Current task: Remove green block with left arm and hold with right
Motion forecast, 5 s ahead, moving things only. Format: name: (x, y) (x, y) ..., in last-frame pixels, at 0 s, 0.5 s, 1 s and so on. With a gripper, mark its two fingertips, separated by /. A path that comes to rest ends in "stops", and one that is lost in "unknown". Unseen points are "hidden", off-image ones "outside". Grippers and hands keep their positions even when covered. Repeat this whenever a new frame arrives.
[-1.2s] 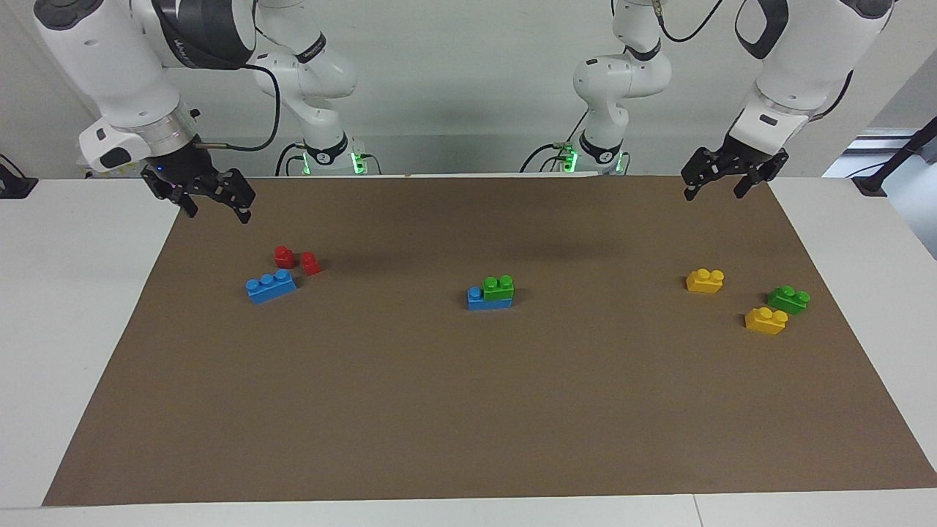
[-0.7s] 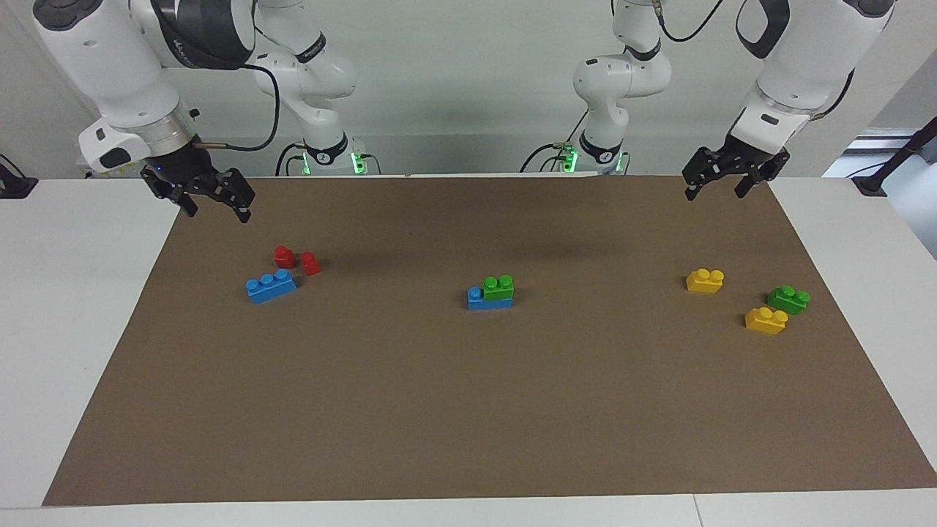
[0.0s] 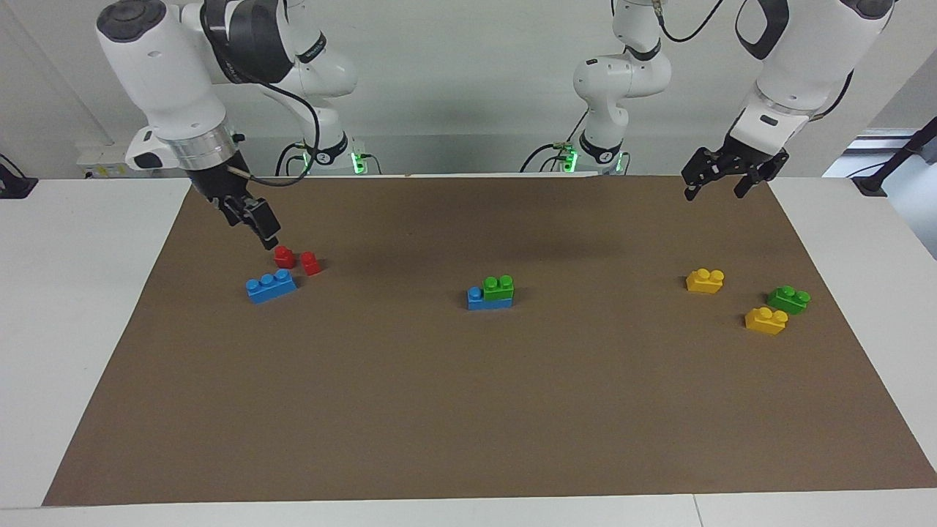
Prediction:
green block: (498, 287) (498, 287) (498, 287) (498, 287) (498, 287) (498, 287) (498, 288) (499, 291) (499, 292) (503, 291) (542, 286)
robot's left gripper: (693, 197)/(738, 194) (651, 215)/(688, 201) (593, 229)/(615, 205) (544, 257)/(548, 225) (526, 282)/(519, 249) (525, 297)/(512, 265) (516, 301)/(504, 270) (515, 305)/(502, 273) (509, 301)/(501, 282) (508, 299)/(504, 288) (550, 290)/(545, 279)
robot's right gripper: (238, 224)/(271, 245) (323, 248)/(337, 278) (392, 262)/(397, 296) (437, 275)/(440, 311) (463, 287)/(466, 320) (469, 290)/(472, 322) (472, 293)/(474, 319) (474, 302)/(475, 314) stops

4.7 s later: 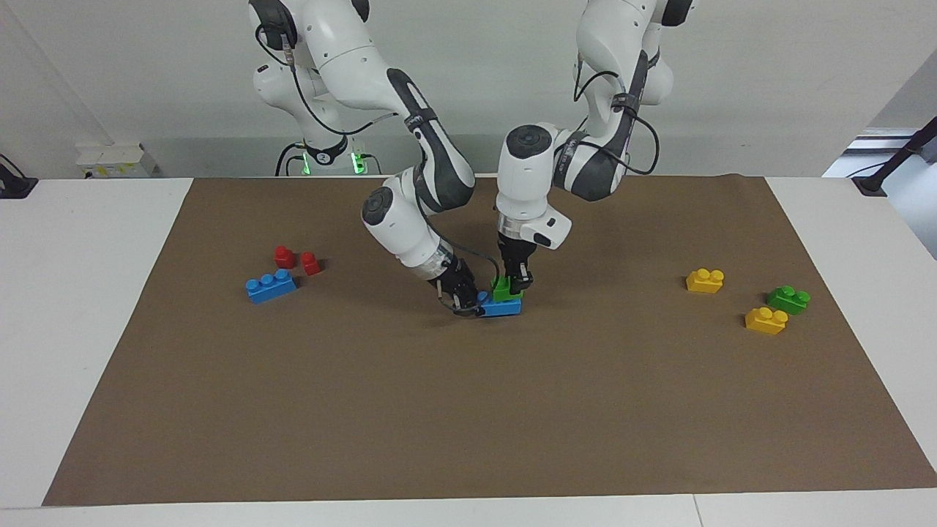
green block: (507, 290) (577, 285) (653, 290) (691, 299) (697, 326) (697, 332) stops
long blue block: (499, 305) (478, 302) (381, 291) (311, 301) (306, 312) stops
robot's left gripper: (516, 295)/(511, 283) (586, 290)/(580, 278) (663, 299)/(661, 286) (704, 307)/(705, 295) (708, 336)/(710, 325) (706, 342)/(709, 331) (709, 351)/(719, 322) (720, 325)/(742, 302) (718, 277)/(755, 263) (714, 220)/(758, 212) (704, 198)/(751, 193)
robot's right gripper: (480, 302)/(482, 314) (476, 304)/(476, 316) (374, 294)/(375, 307) (286, 300)/(285, 313) (293, 314)/(292, 327) (295, 313)/(293, 330) (273, 277)/(273, 311) (231, 223)/(252, 245) (184, 198)/(228, 207) (177, 204)/(228, 208) (171, 205)/(224, 204)

